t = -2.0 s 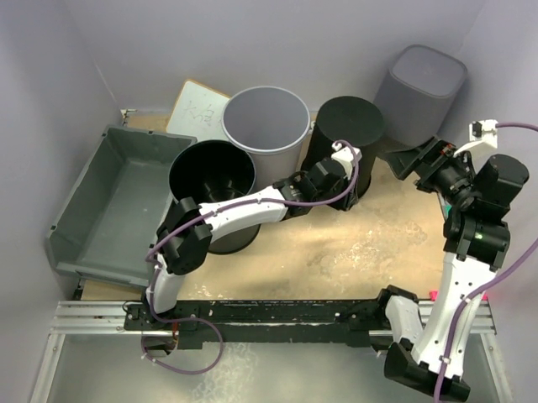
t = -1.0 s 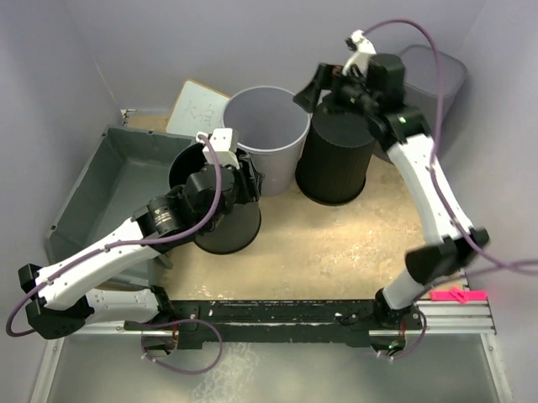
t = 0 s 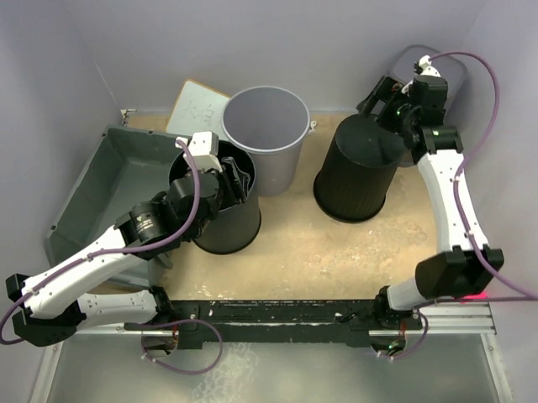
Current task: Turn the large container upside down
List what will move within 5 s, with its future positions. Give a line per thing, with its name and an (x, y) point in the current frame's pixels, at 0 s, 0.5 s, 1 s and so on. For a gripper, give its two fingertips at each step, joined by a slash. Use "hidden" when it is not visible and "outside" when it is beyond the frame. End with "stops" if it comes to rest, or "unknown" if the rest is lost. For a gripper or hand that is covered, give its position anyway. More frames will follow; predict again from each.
black ribbed bin: (359, 167) (359, 167) (363, 167) (387, 166) (388, 166) (423, 172) stops
light gray round bucket: (266, 139) (266, 139) (266, 139) (266, 139) (266, 139) (266, 139) (279, 149) (303, 167) (324, 185) (336, 195) (342, 203)
robot's left gripper: (230, 175)/(247, 175) (225, 173)/(243, 172) (221, 171)/(240, 171) (257, 144)/(280, 149) (268, 136)/(290, 143) (261, 127)/(284, 134) (286, 143)/(304, 153) (314, 153)/(315, 154) (346, 171)/(348, 172) (326, 149)/(327, 149) (314, 164)/(323, 166)
robot's right gripper: (359, 106)/(386, 119) (297, 156)/(324, 152) (306, 150)/(337, 152) (365, 164)/(398, 177) (325, 149)/(356, 156) (367, 150)/(397, 164) (358, 174)/(388, 182) (367, 191)/(398, 198) (383, 189)/(417, 196) (382, 190)/(416, 197) (372, 213)/(399, 224)

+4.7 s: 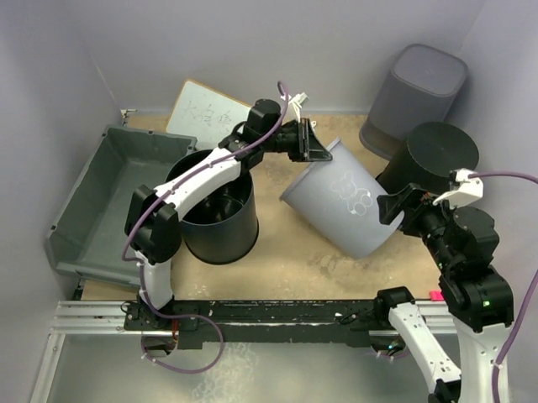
light gray round bucket: (342, 199) (342, 206) (342, 207) (335, 204) (329, 202) (334, 213) (335, 222) (335, 222) (332, 215) (329, 189) (327, 170)
robot's left gripper: (329, 158)/(331, 158) (311, 165)/(321, 167) (315, 166)/(320, 168) (315, 160)/(319, 162) (307, 150)/(311, 151) (307, 169)/(310, 170) (321, 169)/(326, 170) (288, 143)/(298, 147) (253, 184)/(263, 189) (245, 181)/(255, 186) (220, 166)/(232, 170)
robot's right gripper: (381, 196)/(414, 203) (371, 225)/(396, 242) (360, 234)/(378, 252) (358, 229)/(372, 242) (354, 209)/(367, 221) (357, 176)/(364, 180) (342, 176)/(349, 183) (371, 192)/(402, 185) (352, 237)/(381, 229) (348, 203)/(375, 212) (313, 207)/(336, 207)

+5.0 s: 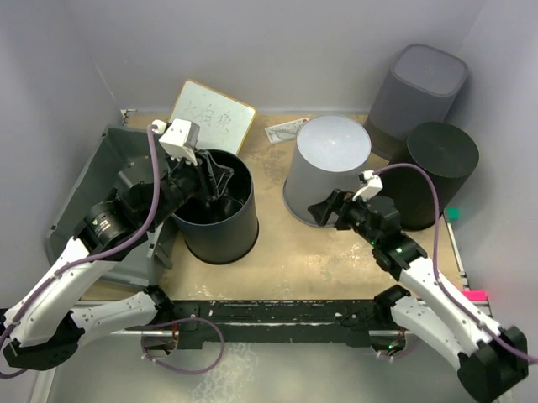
light gray round bucket: (327, 170) (330, 154) (329, 139) (328, 122) stops
dark blue cylindrical bin: (213, 207) (213, 207) (213, 207) (213, 207) (213, 207) (214, 207) (239, 207) (298, 220) (334, 232) (311, 228) (298, 225)
flat white packet: (290, 130) (290, 130) (290, 130) (283, 126) stops
robot's left gripper: (219, 166)/(232, 169) (204, 168)/(217, 170) (204, 172)/(217, 174) (204, 181)/(218, 183) (214, 186)/(228, 189) (247, 195)/(264, 200) (278, 199)/(279, 199) (338, 191)/(339, 191) (322, 191)/(323, 191) (270, 183)/(275, 183) (262, 190)/(269, 190)
robot's right gripper: (310, 207)/(333, 208) (315, 166)/(338, 182) (298, 186)/(324, 195) (294, 177)/(321, 182) (312, 196)/(339, 201) (334, 204)/(362, 210) (351, 196)/(381, 203) (407, 188)/(440, 204) (403, 189)/(437, 203) (342, 204)/(370, 206) (333, 230)/(349, 234)

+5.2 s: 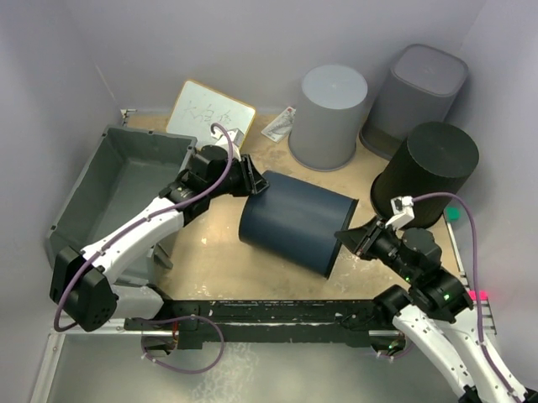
dark blue cylindrical bin: (297, 223) (320, 211) (328, 210) (326, 204) (345, 185) (351, 176) stops
large gray storage crate: (124, 206) (124, 206) (124, 206) (124, 206) (124, 206) (124, 206) (124, 206) (158, 214) (226, 201) (257, 201) (236, 200)
robot's left gripper: (262, 186)/(269, 186) (267, 187)/(275, 186) (260, 205)/(271, 206) (243, 192)/(256, 193) (197, 166)/(218, 165) (158, 185)/(181, 182) (165, 203)/(181, 202) (204, 198)/(208, 198) (246, 165)/(248, 163) (248, 169)/(249, 166) (201, 171)/(219, 163)
robot's right gripper: (336, 233)/(339, 233) (347, 204)/(347, 204) (314, 181)/(315, 181) (300, 219)/(300, 219) (316, 184)/(316, 184) (316, 170)/(320, 167) (305, 173)/(328, 157) (335, 184)/(360, 170) (344, 183)/(371, 171) (346, 184)/(374, 173) (350, 188)/(379, 178)

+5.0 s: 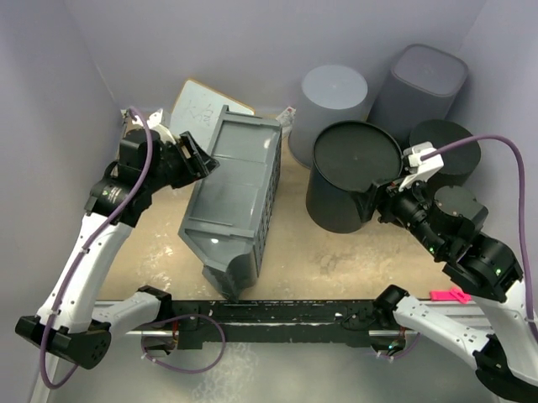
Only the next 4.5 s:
large gray storage crate: (234, 200) (233, 200) (233, 200) (229, 200) (221, 196) (230, 198) (239, 217) (240, 225) stops
robot's left gripper: (199, 170)/(217, 163) (175, 167)/(200, 167) (192, 174)/(210, 177) (195, 175)/(197, 175) (176, 179)/(178, 179) (171, 202)/(174, 202) (169, 207)/(181, 207) (174, 205)/(190, 204) (160, 173)/(182, 167) (148, 177)/(170, 168)
robot's right gripper: (350, 189)/(380, 178) (321, 190)/(347, 180) (271, 197)/(292, 192) (253, 187)/(270, 189) (234, 193)/(245, 195) (237, 200)/(249, 201) (262, 201)/(279, 201) (272, 204)/(293, 202) (312, 173)/(346, 162) (332, 185)/(367, 175)

